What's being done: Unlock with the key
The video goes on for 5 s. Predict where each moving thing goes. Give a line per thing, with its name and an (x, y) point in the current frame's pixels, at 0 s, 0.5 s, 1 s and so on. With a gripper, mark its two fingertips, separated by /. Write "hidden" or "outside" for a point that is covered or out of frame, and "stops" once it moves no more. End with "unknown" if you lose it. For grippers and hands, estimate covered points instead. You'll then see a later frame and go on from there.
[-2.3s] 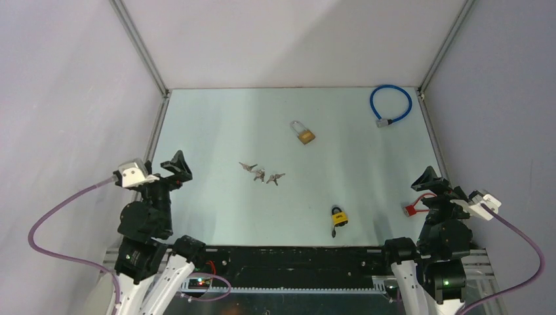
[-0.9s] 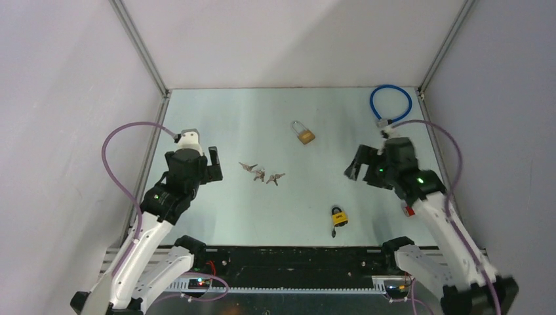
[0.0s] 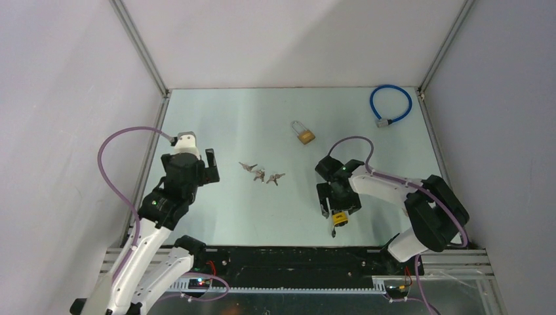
yellow padlock with black shackle: (339, 217) (333, 216) (324, 199) (315, 183) stops
small bunch of silver keys: (275, 178) (275, 178) (275, 178) (275, 178) (275, 178) (275, 178) (275, 178) (274, 181) (275, 181) (279, 176) (285, 174)
robot's left gripper: (184, 168)/(212, 165) (183, 168)/(210, 164) (186, 168)/(213, 165) (205, 175)/(230, 172) (222, 175)/(246, 174) (255, 166)/(271, 170) (271, 172)/(278, 176) (278, 178)/(278, 178) (275, 181)/(275, 181) (280, 174)/(280, 174) (286, 173)/(286, 173)
robot's right gripper: (328, 216)/(348, 213) (328, 218)/(339, 217) (313, 185)/(324, 188) (311, 180)/(321, 184) (304, 168)/(326, 174) (326, 168)/(349, 174) (340, 173)/(362, 180) (339, 172)/(362, 180) (327, 171)/(347, 177) (311, 163)/(326, 170) (300, 160)/(311, 166)

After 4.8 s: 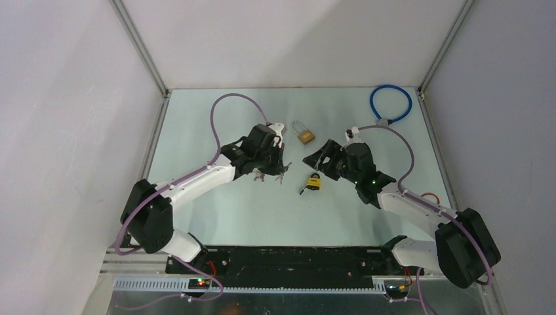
robot's left gripper: (284, 170)/(284, 170) (288, 174)/(288, 174) (288, 173)/(288, 173) (287, 171)/(287, 171) (286, 169)/(286, 169) (287, 165)/(287, 165) (290, 162)/(290, 162) (296, 163)/(296, 163) (300, 165)/(300, 165) (301, 170)/(301, 170) (298, 171)/(298, 172)
robot's right gripper: (304, 160)/(316, 166) (297, 161)/(306, 166) (294, 165)/(301, 169) (292, 159)/(300, 166) (294, 167)/(300, 174) (291, 162)/(302, 173) (285, 155)/(294, 169) (284, 157)/(292, 168) (284, 160)/(290, 169) (289, 164)/(290, 164) (292, 167)/(292, 167)

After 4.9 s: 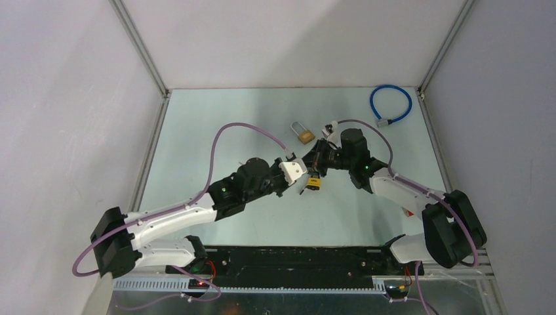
small bunch of silver keys: hidden (308, 196) (308, 196) (306, 196) (305, 197) (307, 208) (306, 212) (305, 210) (301, 200) (299, 187) (295, 184)
robot's left gripper: (299, 172)/(299, 172) (285, 162)/(295, 170) (269, 169)/(285, 173) (245, 170)/(263, 170) (241, 173)/(259, 174) (242, 174)/(260, 175) (237, 173)/(255, 174) (237, 177)/(255, 178) (253, 178)/(267, 178) (274, 173)/(285, 177) (289, 168)/(295, 175)
robot's right gripper: (291, 167)/(291, 167) (295, 162)/(295, 162) (307, 178)/(321, 179) (302, 194)/(312, 189) (305, 198)/(308, 196) (311, 212)/(314, 211) (303, 210)/(314, 204) (307, 212)/(308, 211) (305, 199)/(305, 199) (301, 186)/(301, 186) (294, 181)/(294, 181)

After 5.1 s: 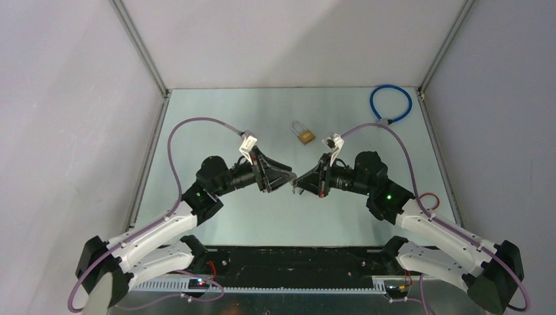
small bunch of silver keys: (295, 184) (291, 182) (289, 174) (293, 164) (296, 167) (295, 165) (296, 164) (309, 163) (330, 173) (339, 184) (341, 188)
robot's left gripper: (292, 169)/(296, 174) (297, 172)/(297, 172) (294, 156)/(294, 156) (296, 151)/(296, 151) (297, 151)/(297, 151) (298, 149)/(298, 149) (298, 148)/(298, 148) (276, 141)/(293, 146) (272, 155)/(292, 154) (295, 177)/(314, 179) (303, 178)/(322, 182)
robot's right gripper: (294, 182)/(294, 182) (294, 181)/(295, 180) (296, 167)/(307, 158) (298, 162)/(303, 155) (296, 158)/(297, 155) (294, 159)/(294, 158) (295, 158)/(295, 158) (310, 164)/(310, 164) (333, 174)/(333, 174) (339, 185)/(339, 185) (341, 188)/(341, 188)

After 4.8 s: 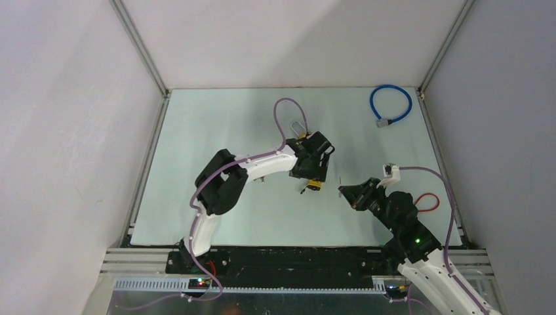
yellow padlock with black shackle: (314, 182) (312, 182) (292, 181) (290, 176) (288, 170) stops
small bunch of silver keys: (341, 187) (341, 190) (332, 191) (315, 188) (298, 185) (296, 184) (297, 182) (295, 183) stops
robot's left gripper: (301, 177)/(320, 180) (307, 179)/(319, 181) (287, 180)/(297, 178) (285, 166)/(294, 161) stops
robot's right gripper: (340, 187)/(340, 187) (341, 189)/(341, 189) (332, 192)/(332, 192) (308, 196)/(308, 196) (298, 186)/(298, 186) (296, 182)/(296, 182) (297, 181)/(297, 181) (296, 182)/(296, 182) (294, 184)/(294, 184) stops

